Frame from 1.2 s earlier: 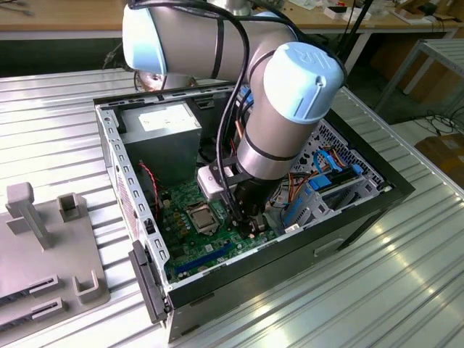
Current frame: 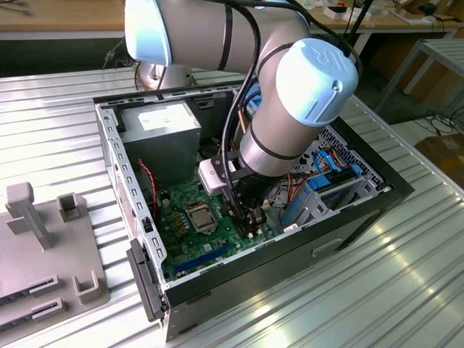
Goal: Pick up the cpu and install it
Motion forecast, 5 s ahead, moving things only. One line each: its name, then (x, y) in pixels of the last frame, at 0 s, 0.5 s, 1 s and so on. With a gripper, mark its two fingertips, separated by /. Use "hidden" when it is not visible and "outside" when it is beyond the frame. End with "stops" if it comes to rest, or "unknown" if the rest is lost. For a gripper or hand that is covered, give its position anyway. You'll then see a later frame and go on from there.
gripper: (227, 213)/(227, 213) (226, 209)/(226, 209) (226, 205)/(226, 205) (225, 201)/(225, 201) (224, 198)/(224, 198) (224, 197)/(224, 197) (224, 201)/(224, 201) (226, 205)/(226, 205) (227, 210)/(227, 210) (229, 213)/(229, 213) (230, 217)/(230, 218)

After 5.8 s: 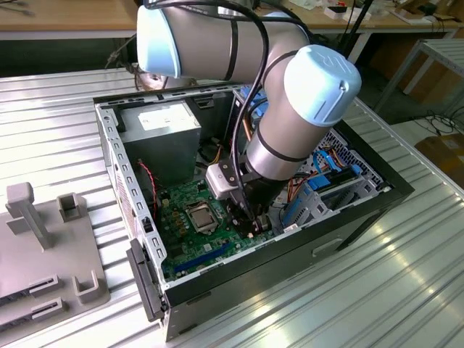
gripper: (231, 223)/(231, 223) (230, 225)/(230, 225) (229, 223)/(229, 223) (228, 223)/(228, 223) (228, 221)/(228, 221) (227, 218)/(227, 218) (227, 215)/(227, 215) (226, 211)/(226, 211) (225, 206)/(225, 206) (224, 202)/(224, 202) (223, 198)/(223, 198)

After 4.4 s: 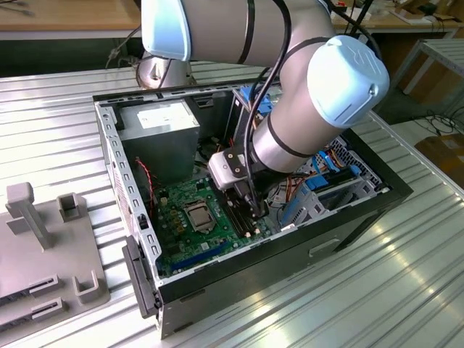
gripper: (224, 203)/(224, 203) (223, 199)/(223, 199) (222, 196)/(222, 196) (221, 192)/(221, 192) (220, 189)/(220, 189) (218, 186)/(218, 186) (217, 183)/(217, 183) (216, 181)/(216, 181) (215, 179)/(215, 179) (214, 177)/(214, 177) (215, 175)/(215, 175)

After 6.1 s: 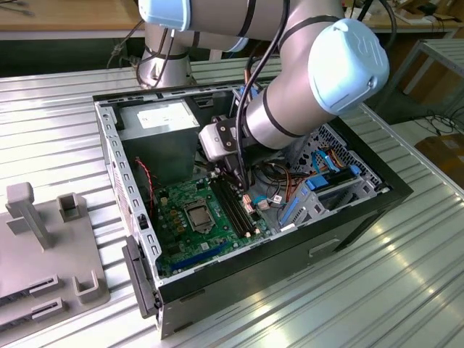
gripper: (212, 168)/(212, 168) (208, 169)/(208, 169) (208, 176)/(208, 177) (209, 178)/(209, 178) (209, 179)/(209, 179) (210, 179)/(210, 179) (210, 177)/(210, 177) (209, 174)/(209, 174) (207, 172)/(207, 172) (206, 175)/(206, 175) (207, 179)/(207, 179)

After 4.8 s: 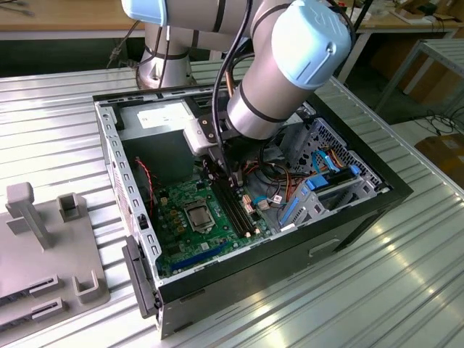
gripper: (206, 177)/(206, 177) (208, 182)/(208, 182) (210, 185)/(210, 186) stops

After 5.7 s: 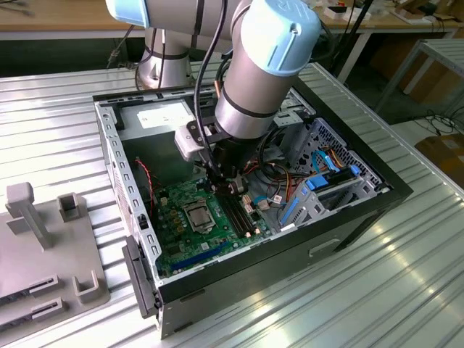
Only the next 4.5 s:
gripper: (210, 189)/(210, 189) (211, 192)/(211, 192) (213, 194)/(213, 194) (213, 195)/(213, 196) (214, 199)/(214, 199) (214, 202)/(214, 202) (213, 203)/(213, 203) (214, 206)/(214, 206) (215, 209)/(215, 209) (217, 213)/(217, 213)

